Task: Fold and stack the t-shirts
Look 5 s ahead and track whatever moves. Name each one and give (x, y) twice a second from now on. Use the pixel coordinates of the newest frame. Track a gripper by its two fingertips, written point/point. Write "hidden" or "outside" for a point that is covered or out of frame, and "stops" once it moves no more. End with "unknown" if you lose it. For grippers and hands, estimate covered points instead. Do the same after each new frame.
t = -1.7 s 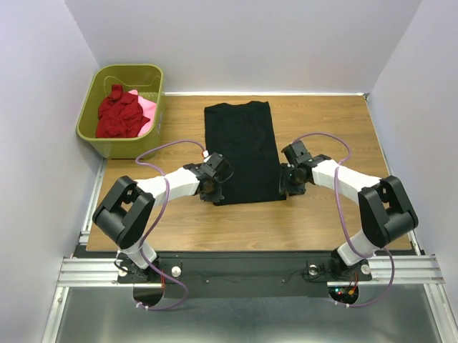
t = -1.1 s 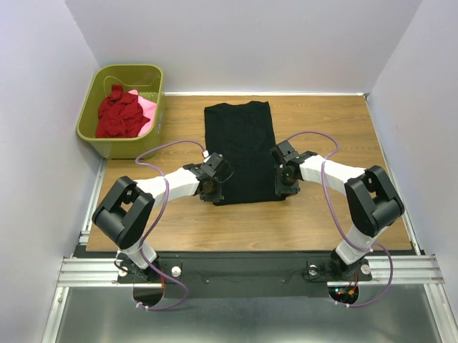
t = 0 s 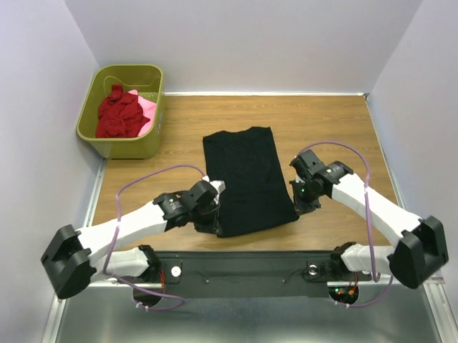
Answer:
black t-shirt: (247, 183) (249, 179) (250, 175) (249, 174) (249, 173) (249, 171) (250, 169) (253, 165) (258, 161) (259, 159) (266, 156)
robot's left gripper: (221, 233)/(221, 233) (222, 214)/(222, 214) (215, 188)/(215, 188) (211, 178)/(211, 178) (210, 170)/(210, 170) (211, 169)/(211, 169) (213, 162)/(213, 162) (219, 155)/(219, 155) (223, 156)/(223, 156) (223, 152)/(225, 152) (211, 145)/(227, 147)
robot's right gripper: (297, 214)/(297, 214) (302, 190)/(302, 190) (294, 167)/(294, 167) (285, 155)/(285, 155) (281, 151)/(281, 151) (280, 160)/(280, 160) (282, 163)/(282, 163) (292, 156)/(292, 156) (293, 165)/(293, 165) (294, 160)/(295, 160) (300, 150)/(310, 153)

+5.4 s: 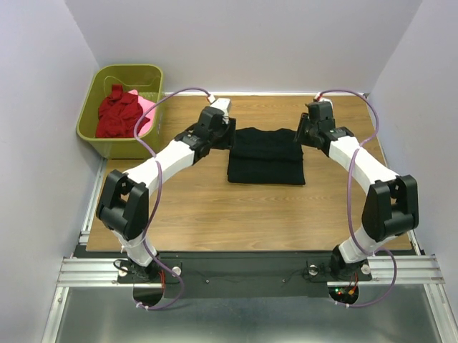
robot's left gripper: (222, 140)/(236, 142) (243, 165)/(250, 167) (241, 166)/(250, 168) (232, 139)/(242, 140) (239, 143)/(243, 143) (234, 136)/(240, 136) (235, 133)/(245, 133) (238, 167)/(241, 167) (200, 139)/(221, 138) (164, 164)/(188, 161) (161, 162)/(185, 159)
robot's right gripper: (297, 138)/(303, 140) (282, 165)/(285, 165) (286, 134)/(292, 136) (283, 129)/(289, 132) (276, 134)/(281, 137) (283, 133)/(287, 137) (280, 141)/(284, 144) (284, 166)/(286, 168) (243, 150)/(245, 151) (241, 171)/(243, 173) (257, 159)/(259, 161)

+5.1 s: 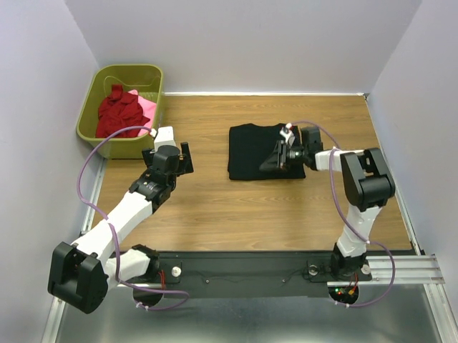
black t-shirt: (266, 152) (268, 152) (268, 152) (268, 151) (271, 149) (271, 149) (271, 149) (271, 149) (269, 148) (264, 146) (258, 146)
robot's left gripper: (161, 162)/(185, 158) (161, 161)/(185, 158) (207, 129)/(227, 128) (234, 136)/(244, 135) (226, 134)/(238, 133) (255, 138)/(272, 146) (290, 167)/(301, 181) (299, 168)/(305, 177) (297, 169)/(303, 179) (283, 170)/(283, 170) (276, 172)/(276, 172)
robot's right gripper: (259, 169)/(260, 170) (270, 162)/(271, 164) (281, 128)/(283, 130) (284, 134)/(286, 136) (299, 127)/(304, 133) (315, 148)/(324, 155) (324, 166)/(340, 178) (325, 176)/(342, 189) (324, 177)/(340, 190) (319, 168)/(334, 182) (301, 151)/(309, 168)

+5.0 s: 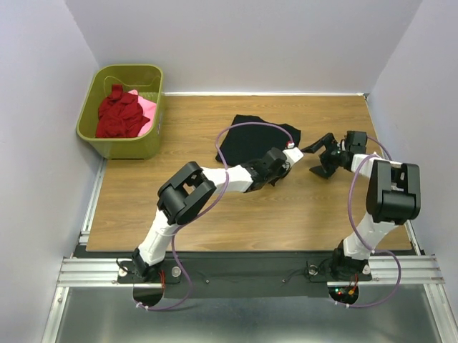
black t-shirt: (258, 146) (258, 146) (258, 147) (284, 140) (316, 131) (335, 126) (337, 126) (337, 123) (339, 117) stops
robot's left gripper: (276, 172)/(276, 172) (278, 163)/(278, 163) (280, 165)/(280, 165) (242, 146)/(261, 154) (180, 153)/(203, 155) (179, 157)/(202, 159) (175, 149)/(199, 148) stops
robot's right gripper: (301, 151)/(309, 168) (288, 144)/(294, 160) (280, 143)/(283, 151) (305, 139)/(305, 139) (349, 125)/(349, 125) (362, 116)/(374, 115) (342, 121)/(359, 127) (330, 133)/(345, 141) (340, 123)/(354, 131) (335, 125)/(348, 133) (313, 123)/(319, 126)

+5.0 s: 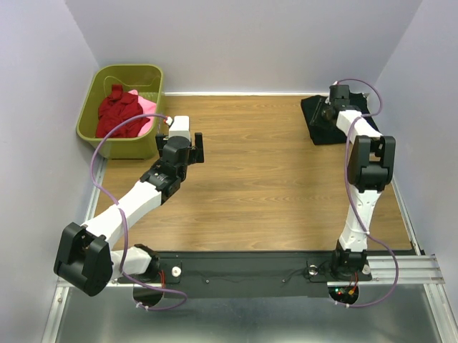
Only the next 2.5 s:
robot's left gripper: (173, 146)/(197, 146) (173, 146)/(197, 146) (170, 144)/(195, 144) (133, 145)/(161, 138) (97, 183)/(120, 170) (104, 185)/(126, 172)
robot's right gripper: (313, 123)/(319, 126) (314, 120)/(319, 122) (312, 120)/(323, 124) (350, 98)/(375, 108) (357, 153)/(386, 161) (347, 157)/(375, 162)

